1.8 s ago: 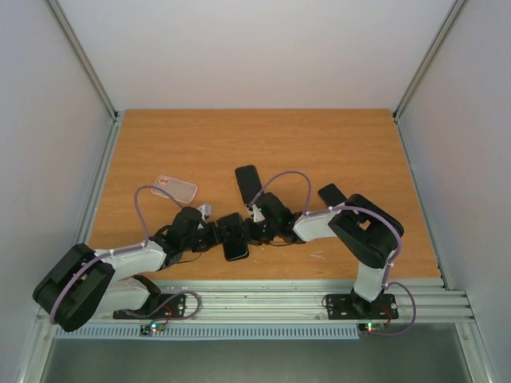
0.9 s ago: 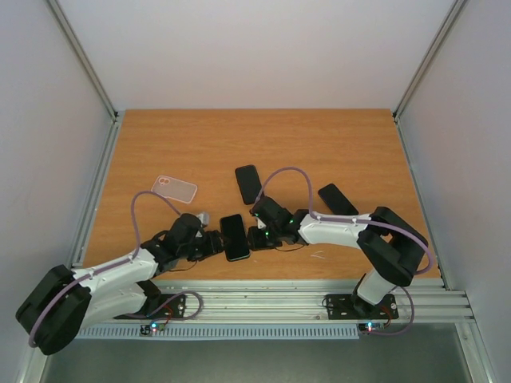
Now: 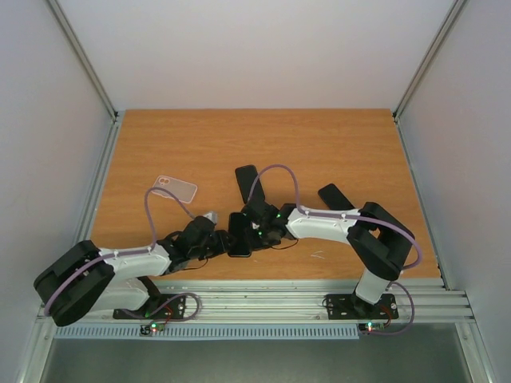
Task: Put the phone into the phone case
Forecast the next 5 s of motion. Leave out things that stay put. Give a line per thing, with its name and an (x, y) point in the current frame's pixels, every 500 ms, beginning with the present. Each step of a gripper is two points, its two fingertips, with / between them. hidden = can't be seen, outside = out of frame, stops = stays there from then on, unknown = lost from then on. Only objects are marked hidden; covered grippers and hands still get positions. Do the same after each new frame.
robot's left gripper: (229, 243)/(237, 240) (227, 246)/(240, 242) (215, 241)/(230, 236) (221, 226)/(237, 221) (228, 222)/(241, 219) (230, 221)/(240, 219) (230, 223)/(242, 222) (229, 225)/(241, 225) (237, 230)/(248, 230) (231, 240)/(245, 238) (220, 242)/(235, 240)
robot's right gripper: (249, 246)/(249, 246) (251, 244)/(252, 243) (263, 237)/(266, 234) (252, 214)/(257, 211) (249, 214)/(252, 212) (249, 215)/(249, 214) (249, 217)/(250, 216) (248, 217)/(250, 215) (252, 251)/(256, 247) (251, 255)/(255, 252) (251, 255)/(255, 251)

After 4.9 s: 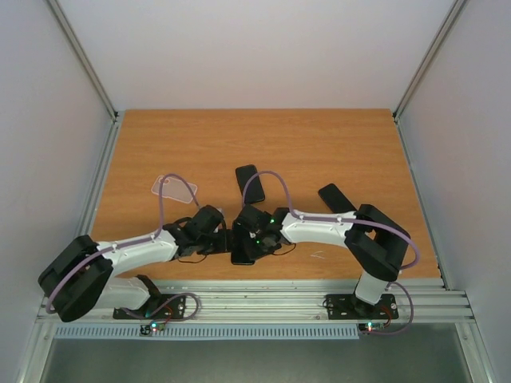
black phone in black case: (244, 242) (244, 242) (244, 242) (244, 242) (244, 242) (244, 242) (244, 242) (244, 242) (234, 234) (224, 212) (227, 196)
robot's left gripper: (222, 243)/(237, 241) (222, 232)/(234, 230) (229, 225)/(238, 225) (233, 224)/(237, 224) (231, 223)/(238, 223) (218, 228)/(238, 230) (225, 245)/(253, 253) (233, 246)/(260, 255) (228, 241)/(251, 247) (211, 216)/(234, 217) (218, 201)/(241, 202)
robot's right gripper: (251, 255)/(254, 251) (250, 254)/(256, 247) (253, 226)/(259, 222) (252, 223)/(254, 222) (253, 223)/(254, 222) (257, 223)/(266, 217) (274, 228)/(298, 215) (282, 230)/(306, 217) stops

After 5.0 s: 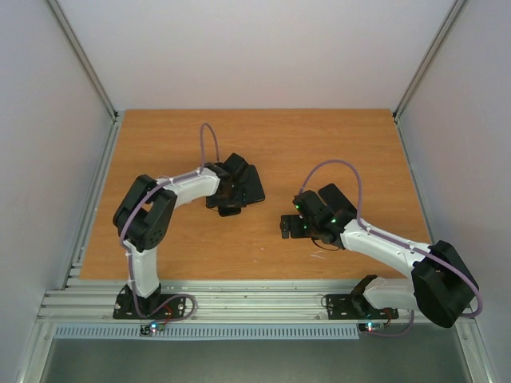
translucent pink phone case: (174, 189) (174, 189) hidden (174, 189) (175, 190) (190, 201) (213, 221) (234, 240) (241, 247) (245, 247) (247, 247)
robot's left gripper: (218, 201)/(242, 202) (218, 197)/(244, 197) (178, 202)/(204, 193) (165, 203)/(181, 192) (173, 198)/(178, 195) (175, 209)/(176, 208) (203, 223)/(204, 223) (227, 246)/(227, 246) (233, 245)/(245, 246) (229, 240)/(251, 239) (192, 219)/(222, 218)
robot's right gripper: (282, 230)/(306, 218) (282, 230)/(306, 218) (282, 230)/(306, 218) (281, 232)/(305, 220) (281, 233)/(305, 220) (280, 232)/(304, 220) (281, 231)/(305, 219) (283, 229)/(308, 217) (285, 229)/(309, 217) (304, 211)/(331, 206) (323, 186)/(349, 190)

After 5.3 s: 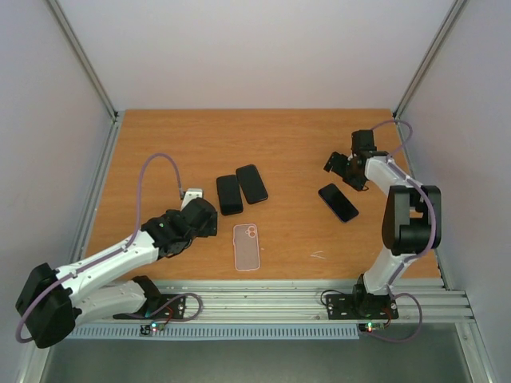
dark phone with blue edge: (339, 203) (339, 203) (336, 207) (333, 219) (337, 231) (339, 233) (339, 233) (337, 232) (325, 230) (304, 228) (283, 226)
robot's left gripper: (182, 212)/(213, 215) (181, 215)/(211, 220) (181, 216)/(211, 220) (181, 216)/(211, 220) (181, 216)/(211, 220) (182, 216)/(212, 221) (183, 216)/(213, 221) (184, 217)/(213, 221) (193, 222)/(222, 225) (210, 229)/(235, 230) (239, 238)/(259, 239)
robot's right gripper: (324, 171)/(349, 175) (319, 172)/(342, 176) (311, 178)/(334, 181) (294, 201)/(316, 199) (302, 222)/(327, 218) (326, 219)/(355, 218) (326, 227)/(354, 230) (325, 225)/(351, 229) (318, 225)/(339, 226) (292, 223)/(312, 222) (272, 223)/(291, 220)

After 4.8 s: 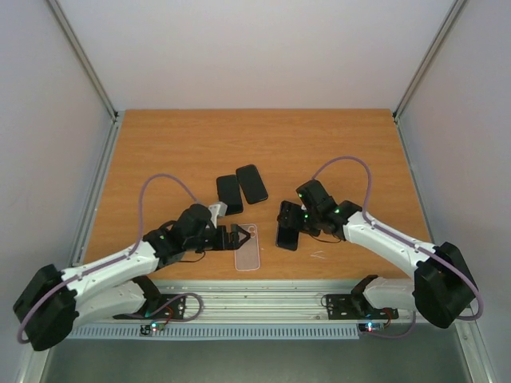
dark phone with blue edge: (289, 226) (276, 227) (268, 227) (256, 226) (248, 221) (248, 220) (248, 218) (251, 226) (254, 238) (251, 243) (246, 243)
robot's left gripper: (229, 235)/(250, 234) (252, 240)/(268, 240) (265, 235)/(265, 235) (250, 237)/(251, 237) (243, 232)/(244, 232) (245, 228)/(245, 229) (243, 228)/(244, 228) (228, 233)/(235, 231) (215, 245)/(231, 241) (225, 250)/(241, 246) (235, 247)/(250, 243)
robot's right gripper: (278, 222)/(297, 220) (263, 226)/(282, 222) (258, 224)/(277, 220) (254, 220)/(276, 211) (254, 221)/(267, 210) (252, 222)/(255, 215) (253, 219)/(253, 218) (256, 223)/(257, 222) (256, 238)/(257, 238) (252, 244)/(253, 243) (247, 244)/(249, 244)

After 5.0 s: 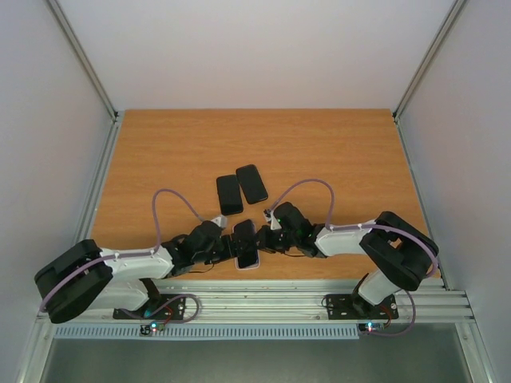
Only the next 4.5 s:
robot's left gripper: (235, 247)/(250, 243) (234, 245)/(249, 240) (236, 247)/(250, 242) (234, 249)/(247, 245) (234, 252)/(243, 249) (236, 253)/(244, 251) (236, 252)/(245, 250) (232, 255)/(242, 252) (233, 256)/(243, 254) (231, 232)/(242, 230)
robot's right gripper: (247, 244)/(248, 244) (245, 244)/(246, 243) (246, 248)/(251, 247) (250, 250)/(258, 247) (258, 254)/(260, 253) (256, 253)/(256, 253) (257, 254)/(258, 253) (256, 253)/(258, 252) (260, 255)/(265, 250) (261, 228)/(266, 225)

